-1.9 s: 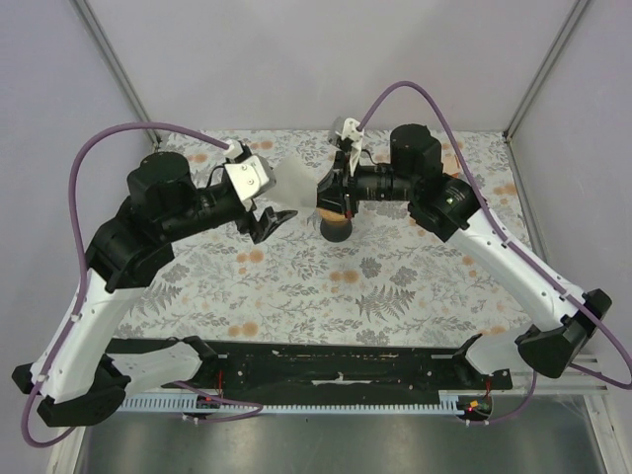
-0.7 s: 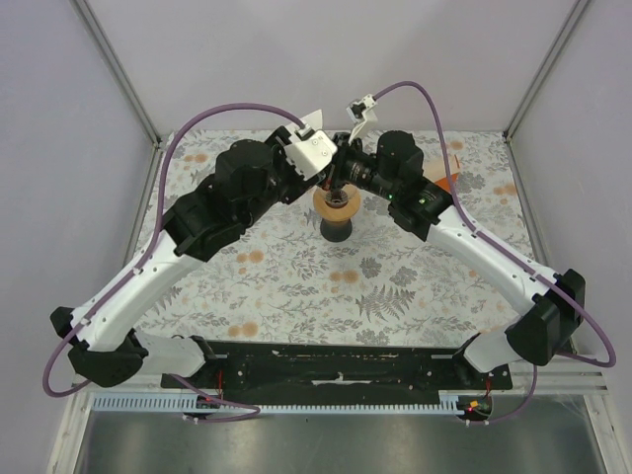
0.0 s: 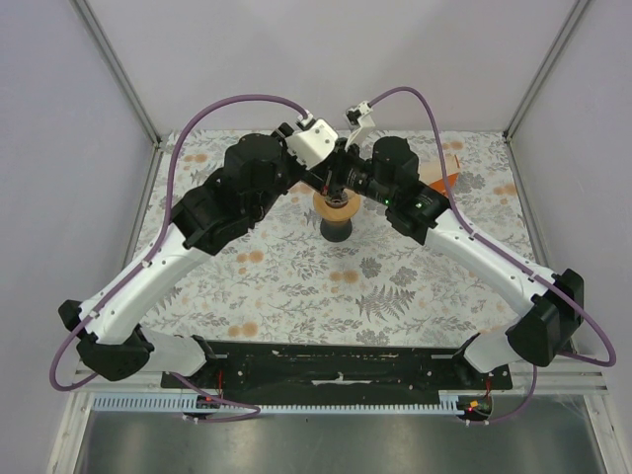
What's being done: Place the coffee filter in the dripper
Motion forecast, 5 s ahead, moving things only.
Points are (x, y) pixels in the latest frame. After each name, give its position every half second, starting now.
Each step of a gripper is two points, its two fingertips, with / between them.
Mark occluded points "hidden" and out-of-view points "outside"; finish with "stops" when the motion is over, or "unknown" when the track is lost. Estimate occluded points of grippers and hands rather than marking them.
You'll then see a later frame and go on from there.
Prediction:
white paper coffee filter: hidden hidden (302, 136) (302, 131) (308, 132) (306, 135) (303, 120) (304, 119) (316, 137) (323, 143) hidden
robot's left gripper: (284, 143)/(297, 155) (295, 156)/(296, 157) (288, 149)/(288, 149) (291, 149)/(291, 149) (281, 136)/(285, 139) (284, 141)/(284, 141) (278, 126)/(278, 126) (285, 137)/(285, 137) (295, 149)/(295, 149) (298, 148)/(316, 164) (304, 146)/(309, 151)
robot's right gripper: (295, 172)/(295, 172) (297, 171)/(297, 171) (301, 158)/(305, 157) (297, 143)/(298, 143) (298, 141)/(298, 141) (295, 145)/(295, 145) (303, 132)/(308, 131) (301, 123)/(309, 121) (309, 137)/(309, 137) (317, 149)/(317, 149) (317, 152)/(317, 152)

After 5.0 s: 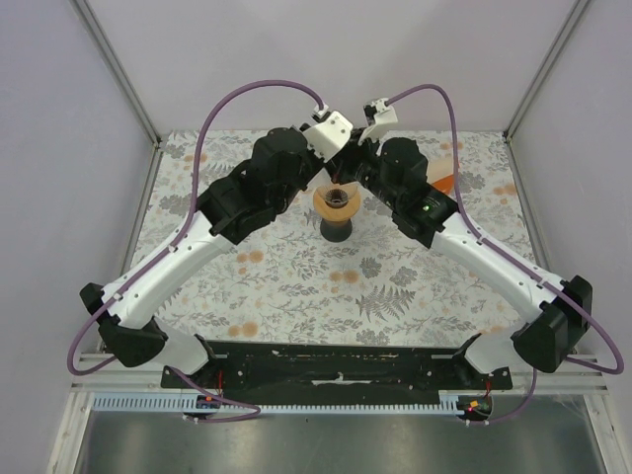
white paper coffee filter: hidden (327, 153) (326, 151) (328, 152) (331, 152) (334, 171) (336, 179) (338, 184) stops
robot's left gripper: (304, 148)/(308, 151) (301, 141)/(301, 141) (305, 143)/(305, 143) (298, 135)/(313, 150) (268, 147)/(296, 168) (260, 175)/(287, 186) (258, 174)/(284, 183) (250, 170)/(277, 178) (228, 178)/(256, 183) (237, 187)/(260, 190) (292, 188)/(305, 187)
robot's right gripper: (318, 151)/(318, 151) (326, 142)/(329, 142) (322, 136)/(322, 136) (334, 142)/(334, 142) (349, 152)/(349, 152) (352, 185)/(352, 185) (348, 188)/(354, 185) (345, 159)/(359, 149) (336, 182)/(336, 182) (335, 197)/(335, 197) (335, 202)/(335, 202)

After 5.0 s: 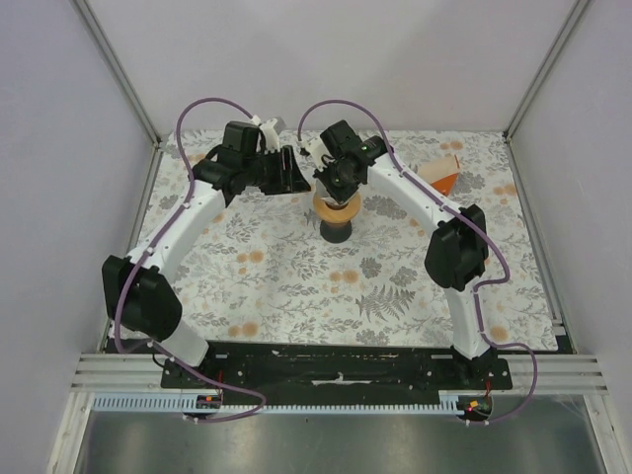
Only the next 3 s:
robot's left gripper: (297, 190)/(309, 188) (308, 193)/(317, 191) (307, 192)/(316, 190) (305, 185)/(319, 182) (284, 154)/(309, 154) (184, 180)/(214, 172) (188, 222)/(215, 214)
robot's right gripper: (335, 202)/(335, 202) (331, 200)/(331, 200) (330, 191)/(331, 190) (331, 178)/(334, 175) (363, 153)/(394, 136) (455, 177)/(490, 186) (464, 202)/(495, 218)

